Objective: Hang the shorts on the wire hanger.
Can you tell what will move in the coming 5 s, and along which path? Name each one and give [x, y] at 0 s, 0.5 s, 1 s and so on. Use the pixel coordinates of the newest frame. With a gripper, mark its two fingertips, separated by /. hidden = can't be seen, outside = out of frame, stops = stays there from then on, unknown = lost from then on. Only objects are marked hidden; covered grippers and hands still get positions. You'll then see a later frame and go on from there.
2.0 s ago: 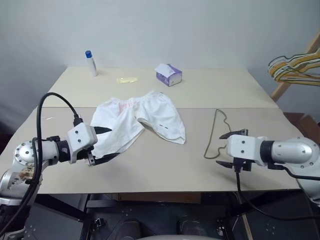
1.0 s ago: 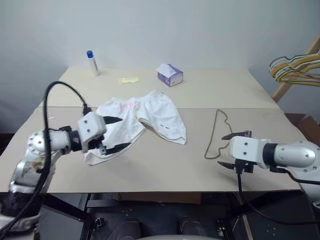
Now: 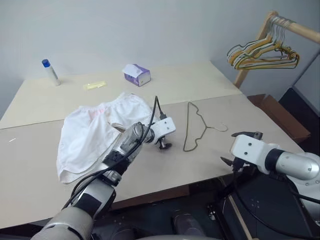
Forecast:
white shorts: [106, 133] [104, 134] [102, 136] [105, 137] [113, 140] [115, 140] [120, 135] [144, 112] [158, 115] [149, 134] [147, 139]
green wire hanger: [199, 127] [197, 127] [195, 127] [204, 129] [222, 135] [226, 136] [226, 136] [230, 136] [217, 130] [226, 136] [226, 136]
left gripper: [166, 131]/[172, 145] [162, 134]/[167, 141] [157, 134]/[159, 136] [138, 159]/[139, 161] [111, 179]/[113, 182] [103, 181]/[104, 184] [106, 173]/[107, 176] [130, 126]/[131, 128] [128, 125]/[129, 127] [98, 173]/[99, 175] [101, 179]/[102, 182]
right gripper: [231, 136]/[220, 157] [229, 136]/[218, 157] [227, 136]/[218, 157] [206, 123]/[200, 145] [165, 126]/[168, 147] [158, 133]/[163, 143] [165, 129]/[166, 132] [190, 106]/[191, 109] [201, 137]/[201, 140] [186, 153]/[186, 156] [187, 160]/[187, 163]

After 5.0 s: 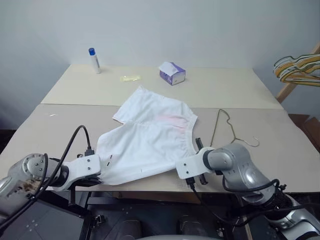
white shorts: [147, 139] [144, 145] [141, 147] [138, 149] [134, 150] stops
green wire hanger: [226, 136] [226, 136] [222, 134] [218, 133] [216, 131] [216, 129] [217, 126] [212, 109] [170, 77] [165, 82] [163, 81]
left gripper: [101, 179]/[102, 182] [91, 182]/[90, 193] [96, 142]/[98, 168] [121, 134]/[125, 157] [127, 131]/[131, 155] [135, 126]/[141, 148] [141, 121]/[150, 140] [150, 107]/[162, 119] [165, 75]/[166, 76] [158, 74]/[159, 76] [157, 76]/[158, 77]
right gripper: [187, 160]/[187, 163] [187, 165]/[190, 178] [206, 135]/[203, 157] [199, 138]/[194, 146] [207, 138]/[205, 141] [208, 135]/[206, 136] [210, 133]/[209, 135] [209, 119]/[207, 121] [179, 106]/[177, 107] [175, 109]/[173, 112] [177, 106]/[171, 112]

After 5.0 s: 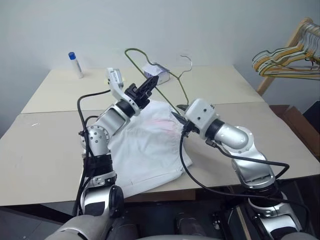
white shorts: [134, 150] [134, 150] [134, 150] [134, 150] [134, 150] [134, 150] [131, 151] [131, 151] [131, 151] [133, 151] [142, 147]
green wire hanger: [163, 81] [141, 73] [123, 60] [126, 66] [128, 71] [170, 65] [215, 125] [215, 144] [205, 145] [194, 136] [195, 119]
left gripper: [157, 76]/[158, 77] [129, 68]/[130, 71] [103, 58]/[106, 61] [108, 64]/[110, 66] [110, 70]/[111, 72] [119, 95]/[129, 105] [134, 124]/[141, 142] [140, 127]/[146, 147] [139, 127]/[146, 147] [138, 132]/[145, 151] [138, 134]/[145, 154]
right gripper: [177, 106]/[171, 112] [190, 106]/[180, 125] [170, 126]/[168, 137] [160, 129]/[158, 136] [154, 131]/[153, 134] [175, 119]/[174, 121] [218, 159]/[218, 161] [219, 173]/[219, 175] [214, 176]/[214, 178] [206, 164]/[205, 166] [204, 148]/[203, 150]

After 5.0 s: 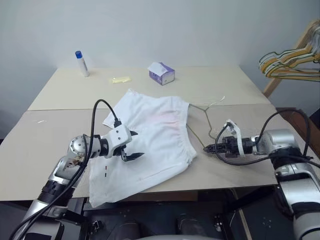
white shorts: [142, 147] [137, 149] [128, 153] [124, 156] [124, 156] [122, 155] [119, 153] [121, 151] [132, 148] [142, 146] [146, 148]
green wire hanger: [195, 119] [175, 112] [155, 110] [151, 115] [150, 115] [146, 110] [143, 101] [143, 97] [141, 99] [141, 103] [140, 107]
left gripper: [138, 134]/[145, 154] [138, 101]/[145, 124] [127, 86]/[131, 110] [131, 101]/[129, 119] [123, 106]/[130, 116] [120, 101]/[127, 110] [117, 93]/[123, 102] [115, 90]/[122, 99] [112, 92]/[120, 102] [111, 95]/[119, 105] [111, 99]/[118, 108]
right gripper: [204, 148]/[203, 150] [195, 137]/[194, 140] [184, 128]/[183, 130] [182, 133]/[181, 134] [181, 131]/[180, 134] [195, 118]/[188, 126] [202, 115]/[191, 126] [177, 133]/[168, 140] [183, 128]/[178, 132] [189, 124]/[188, 125] [193, 119]/[192, 121]

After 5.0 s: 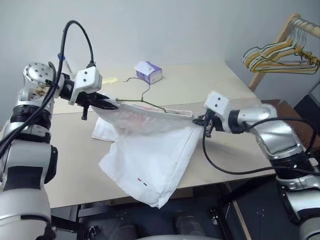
white shorts: [146, 148] [153, 140] [155, 141] [156, 141] [154, 141] [154, 141] [155, 139] [188, 132] [257, 122] [272, 120] [278, 121]
green wire hanger: [140, 107] [146, 101] [149, 103] [149, 103] [150, 103] [153, 101] [162, 97] [218, 93] [306, 95] hidden hidden
left gripper: [111, 99]/[118, 108] [118, 95]/[126, 104] [118, 96]/[126, 105] [119, 97]/[127, 106] [120, 97]/[128, 106] [121, 86]/[129, 99] [123, 62]/[133, 86] [138, 73]/[147, 97] [150, 73]/[159, 98] [150, 74]/[159, 100] [150, 76]/[159, 103]
right gripper: [193, 119]/[192, 121] [185, 97]/[183, 100] [182, 100]/[181, 103] [182, 98]/[177, 110] [180, 99]/[172, 111] [180, 106]/[173, 112] [186, 109]/[181, 113] [226, 111]/[222, 116] [295, 108]/[293, 112] [309, 97]/[306, 101] [313, 91]/[310, 94]

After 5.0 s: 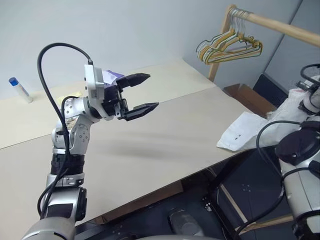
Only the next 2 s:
white shorts: [278, 121] [281, 122] [281, 122] [298, 144] [314, 166]
left gripper: [150, 76]/[159, 103] [150, 76]/[159, 104] [151, 77]/[160, 104] [130, 92]/[143, 114] [109, 107]/[126, 124]
right gripper: [313, 91]/[310, 94] outside outside outside [193, 103]/[182, 121]

